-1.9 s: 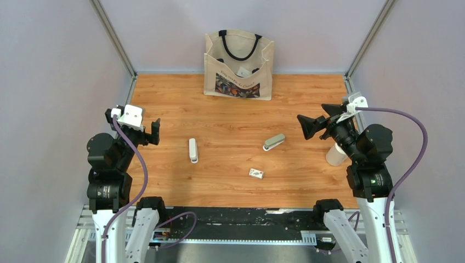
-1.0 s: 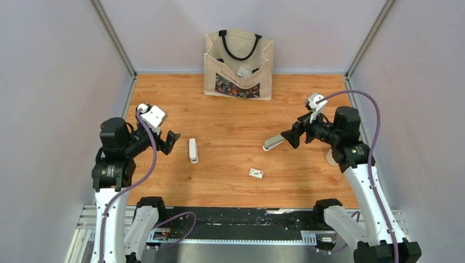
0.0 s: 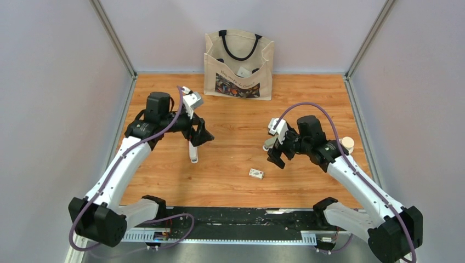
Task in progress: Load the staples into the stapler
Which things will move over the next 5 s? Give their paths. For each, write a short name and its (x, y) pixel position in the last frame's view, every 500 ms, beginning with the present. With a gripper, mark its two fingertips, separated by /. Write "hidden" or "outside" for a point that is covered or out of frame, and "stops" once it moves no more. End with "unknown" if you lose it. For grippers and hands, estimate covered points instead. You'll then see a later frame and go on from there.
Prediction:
robot's left gripper: (204, 123)/(214, 137) (226, 133)/(234, 141) (238, 141)/(245, 144) (244, 150)/(250, 151) (247, 156)/(253, 155) (246, 161)/(251, 159) (247, 163)/(253, 161) (250, 167)/(255, 165) (250, 167)/(255, 165) (249, 170)/(255, 168) (249, 172)/(255, 170)
robot's right gripper: (268, 159)/(277, 140) (266, 166)/(272, 147) (262, 173)/(267, 154) (261, 177)/(264, 160) (261, 180)/(263, 162) (261, 178)/(264, 161) (260, 176)/(263, 159) (258, 176)/(262, 158) (264, 177)/(266, 159) stops

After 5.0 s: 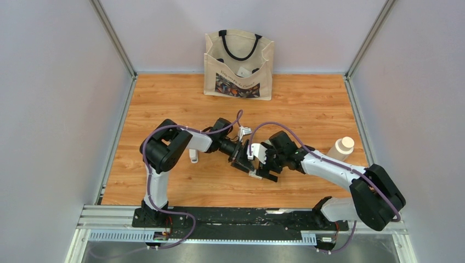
robot's right gripper: (264, 177)/(266, 158) (264, 178)/(266, 160) (264, 178)/(267, 160) (263, 178)/(266, 160) (260, 178)/(263, 162) (258, 181)/(261, 166) (258, 180)/(261, 167) (259, 177)/(261, 168) stops

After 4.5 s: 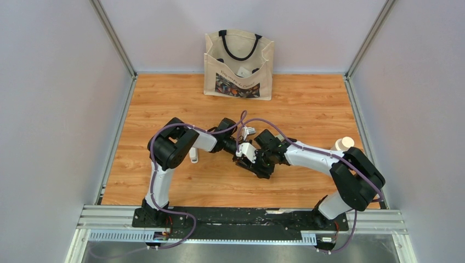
robot's right gripper: (259, 177)/(261, 169) (259, 177)/(260, 171) (259, 177)/(261, 171) (261, 176)/(263, 170) (262, 173)/(265, 167) (259, 169)/(264, 157) (268, 172)/(272, 157) (269, 178)/(273, 162) (269, 178)/(273, 163) (268, 179)/(271, 164) (269, 178)/(271, 168)

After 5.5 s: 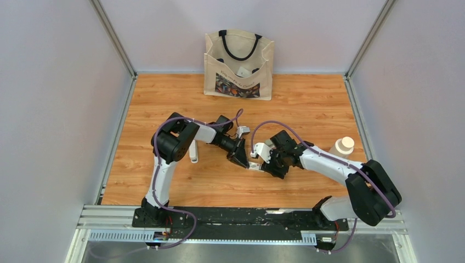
robot's right gripper: (273, 175)/(276, 166) (266, 175)/(270, 160) (262, 175)/(264, 163) (262, 173)/(264, 165) (264, 173)/(265, 165) (267, 172)/(270, 161) (263, 174)/(265, 161) (262, 171)/(263, 165) stops

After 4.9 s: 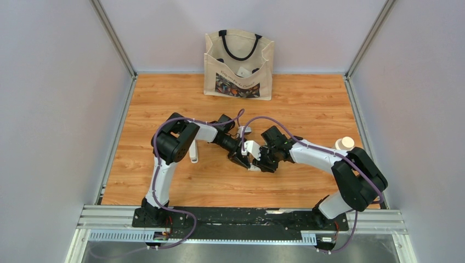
small white staple box sleeve: (254, 167) (252, 164) (251, 162) (247, 153) (238, 138) (229, 131) (223, 129) stops
inner tray of staples: hidden hidden hidden (275, 166) (283, 165) hidden hidden (285, 165) hidden (285, 164) (285, 164)
robot's left gripper: (250, 167)/(250, 166) (250, 166)/(250, 166) (248, 162)/(248, 162) (243, 155)/(243, 155) (233, 136)/(233, 136) (226, 128)/(226, 128) (218, 128)/(222, 125) (212, 123)/(220, 119) (198, 116)/(205, 114) (180, 130)/(188, 128) (176, 135)/(185, 134)
robot's right gripper: (263, 170)/(263, 166) (263, 170)/(264, 165) (269, 168)/(270, 163) (281, 168)/(283, 164) (288, 168)/(290, 163) (288, 170)/(291, 163) (287, 171)/(293, 158) (287, 167)/(293, 155) (291, 170)/(297, 158) (294, 163)/(301, 151) (282, 160)/(288, 152)

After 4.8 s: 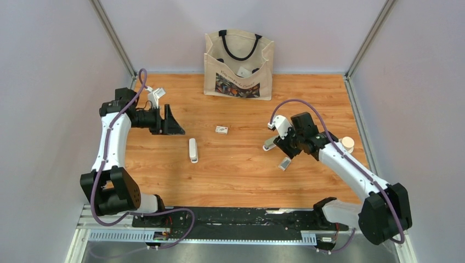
inner tray of staples: (285, 163) (285, 164) (285, 164) (285, 165) (285, 166) (285, 166) hidden hidden (299, 158) (304, 160) (304, 160)
robot's right gripper: (285, 151)/(291, 143) (281, 165)/(286, 158) (282, 167)/(287, 160) (282, 168)/(287, 162) (283, 169)/(286, 163) (282, 169)/(286, 164) (283, 168)/(286, 164) (291, 161)/(295, 157) (292, 155)/(295, 151) (285, 160)/(288, 156) (285, 165)/(289, 160)

